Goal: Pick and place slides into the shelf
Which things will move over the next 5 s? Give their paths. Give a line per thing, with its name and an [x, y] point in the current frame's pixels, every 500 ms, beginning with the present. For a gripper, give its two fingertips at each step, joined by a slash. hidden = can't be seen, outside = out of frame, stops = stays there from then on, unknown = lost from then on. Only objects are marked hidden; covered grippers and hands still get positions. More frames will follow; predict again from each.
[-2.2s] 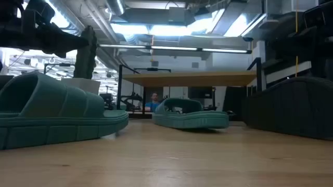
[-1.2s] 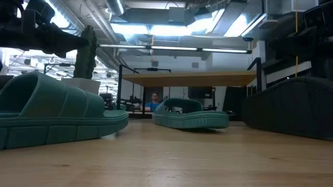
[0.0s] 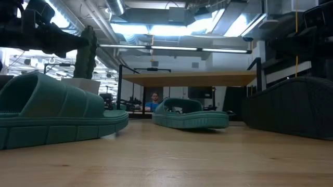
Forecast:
robot's left gripper: [88, 43]/[88, 43] [88, 43]/[88, 43] [88, 43]/[88, 43] [88, 43]/[88, 43] [88, 43]/[88, 43] [88, 43]/[88, 43] [88, 43]/[88, 43] [88, 43]/[88, 43] [88, 43]/[88, 43] [88, 42]/[88, 42] [82, 36]/[82, 36]

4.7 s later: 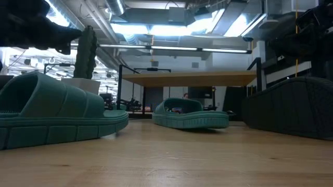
robot's left gripper: [79, 33]/[79, 33] [83, 37]/[83, 37] [85, 40]/[85, 40] [84, 38]/[84, 38] [80, 35]/[80, 35] stops
robot's right gripper: [270, 47]/[268, 48] [276, 42]/[274, 43] [279, 34]/[277, 35] [281, 33]/[278, 34] [283, 33]/[280, 34] [283, 37]/[280, 39] stops

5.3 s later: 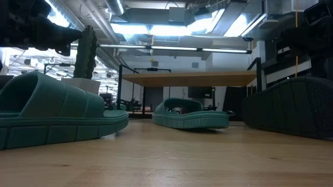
robot's left gripper: [80, 35]/[80, 35] [80, 35]/[80, 35] [80, 35]/[80, 35] [80, 35]/[80, 35] [80, 35]/[80, 35] [82, 22]/[82, 22] [96, 2]/[96, 2] [101, 1]/[101, 1] outside outside outside
robot's right gripper: [283, 37]/[280, 39] [283, 26]/[280, 27] [283, 27]/[280, 27] [283, 28]/[280, 28] [283, 28]/[280, 28] [271, 27]/[271, 27] [267, 10]/[267, 10] [264, 14]/[264, 14] [271, 15]/[271, 15] outside outside

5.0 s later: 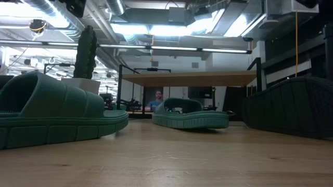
black slide sandal: [293, 108] [293, 108] [293, 108] [293, 108] [293, 108] [293, 108] [293, 108] [293, 108] [291, 105] [280, 94] [268, 82]
robot's right gripper: outside outside outside outside outside outside [332, 99]/[332, 96] [313, 112]/[315, 108] [309, 110]/[310, 108] [304, 107]/[304, 107] [286, 82]/[286, 82]

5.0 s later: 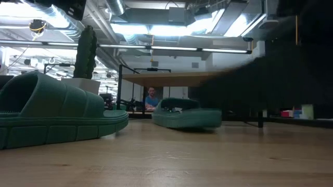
black slide sandal: [268, 82] [239, 37] [215, 19] [199, 21] [190, 36] [187, 52] [187, 58] [186, 60] [185, 63] [180, 59] [175, 58]
robot's right gripper: [286, 82]/[286, 82] [256, 37]/[257, 37] [230, 19]/[230, 19] [213, 19]/[213, 19] [201, 27]/[201, 27] [196, 47]/[196, 46] [196, 52]/[196, 51] [195, 60]/[194, 57] [193, 65]/[192, 62] [180, 51]/[180, 50] [177, 53]/[177, 51]

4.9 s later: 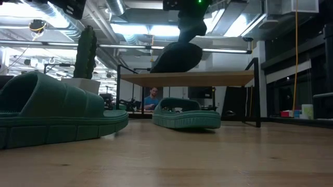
black slide sandal: [176, 58] [171, 59] [170, 63] [170, 63] [170, 63] [164, 59] [160, 56] [158, 55] [157, 57] [155, 59] [153, 60]
robot's right gripper: [177, 53]/[178, 51] [169, 51]/[170, 48] [167, 58]/[168, 55] [168, 63]/[168, 59] [168, 61]/[168, 60] [165, 53]/[166, 53] [158, 45]/[158, 45] [161, 46]/[161, 46] [158, 47]/[158, 47] [156, 55]/[156, 55] [153, 54]/[153, 54]

